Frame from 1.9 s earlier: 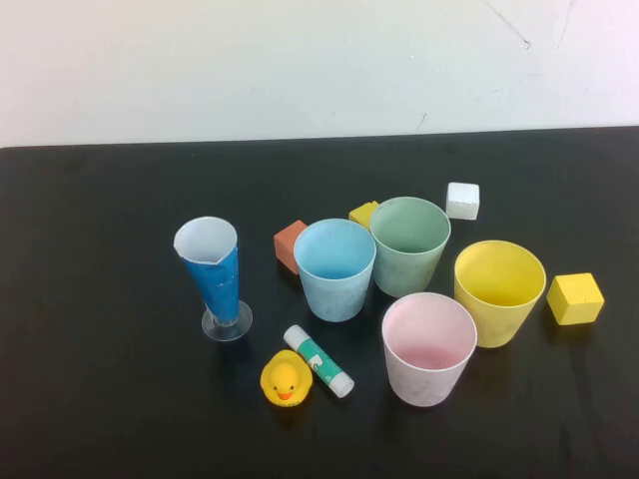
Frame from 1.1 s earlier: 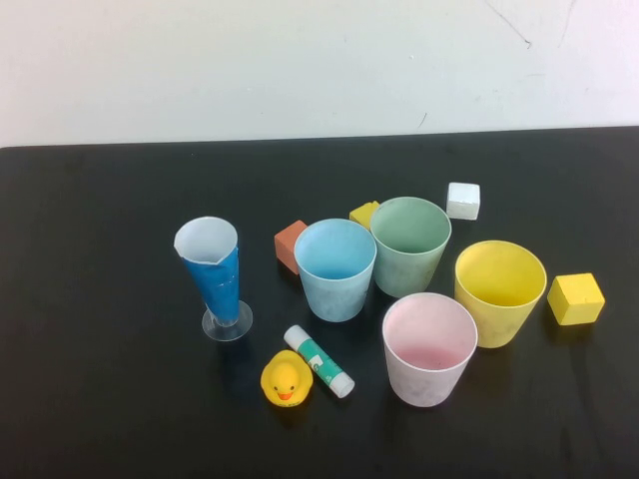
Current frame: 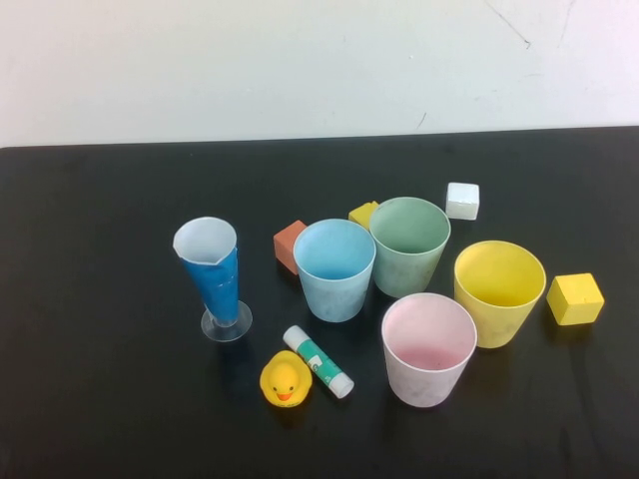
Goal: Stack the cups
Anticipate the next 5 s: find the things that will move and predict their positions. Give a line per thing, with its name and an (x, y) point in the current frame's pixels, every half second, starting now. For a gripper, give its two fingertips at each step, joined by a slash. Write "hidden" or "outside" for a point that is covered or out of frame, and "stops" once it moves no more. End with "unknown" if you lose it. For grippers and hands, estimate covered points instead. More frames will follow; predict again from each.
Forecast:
light blue cup: (335, 268) (335, 268) (335, 268) (335, 268) (335, 268) (337, 252) (364, 194) (392, 188) (407, 232) stops
robot's left gripper: (10, 462)/(10, 462) outside (127, 233)/(127, 233) (300, 218)/(341, 243) (323, 237)/(365, 257) (327, 264)/(330, 265) (328, 181)/(329, 181) (385, 190)/(389, 191) (356, 181)/(369, 186) (311, 207)/(312, 207) (191, 417)/(192, 417)

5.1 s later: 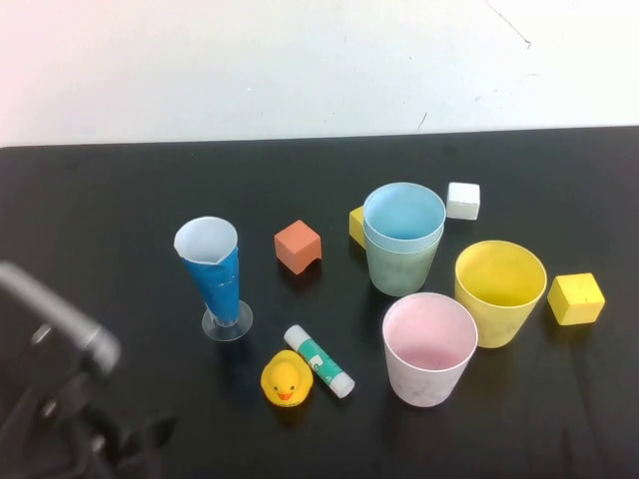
light blue cup: (403, 232) (403, 232) (403, 232) (403, 232) (403, 232) (403, 232) (403, 232) (410, 232) (440, 113) (464, 227) (455, 300)
green cup: (402, 244) (402, 244) (402, 244) (402, 244) (402, 244) (402, 244) (402, 244) (409, 244) (432, 128) (454, 243) (448, 314)
yellow cup: (498, 292) (499, 292) (505, 275) (506, 187) (447, 287) (432, 337) stops
robot's left gripper: (178, 434)/(179, 434) (148, 475)/(149, 475) (148, 474)/(149, 475) (147, 472)/(148, 472) outside (143, 472)/(144, 472) outside outside stops
robot's right gripper: outside (532, 252)/(559, 221) (517, 286)/(520, 282) (516, 165)/(517, 164) (453, 261)/(454, 260) (450, 297)/(461, 275) (439, 194)/(468, 166) (411, 238)/(433, 220) (438, 108)/(442, 104) (476, 261)/(479, 256) (453, 278)/(463, 263)

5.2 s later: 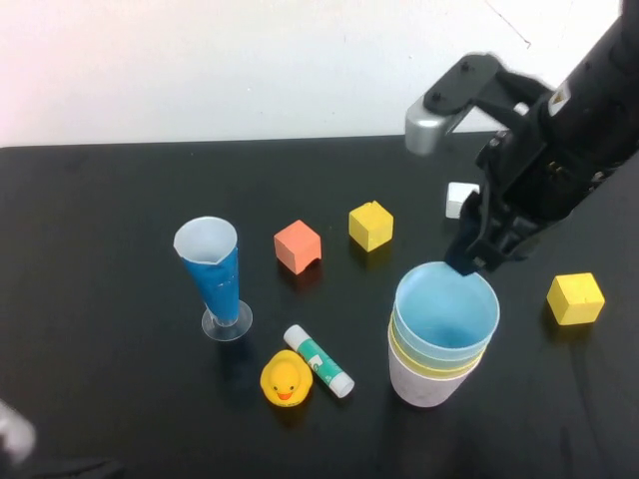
light blue cup: (442, 318) (430, 309) (433, 311) stops
green cup: (438, 330) (428, 322) (431, 324) stops
robot's left gripper: outside (8, 470)/(9, 470) outside outside outside outside outside outside (4, 468)/(4, 469) outside outside
robot's right gripper: (453, 268)/(464, 251) (557, 212)/(558, 210) outside outside outside outside outside stops

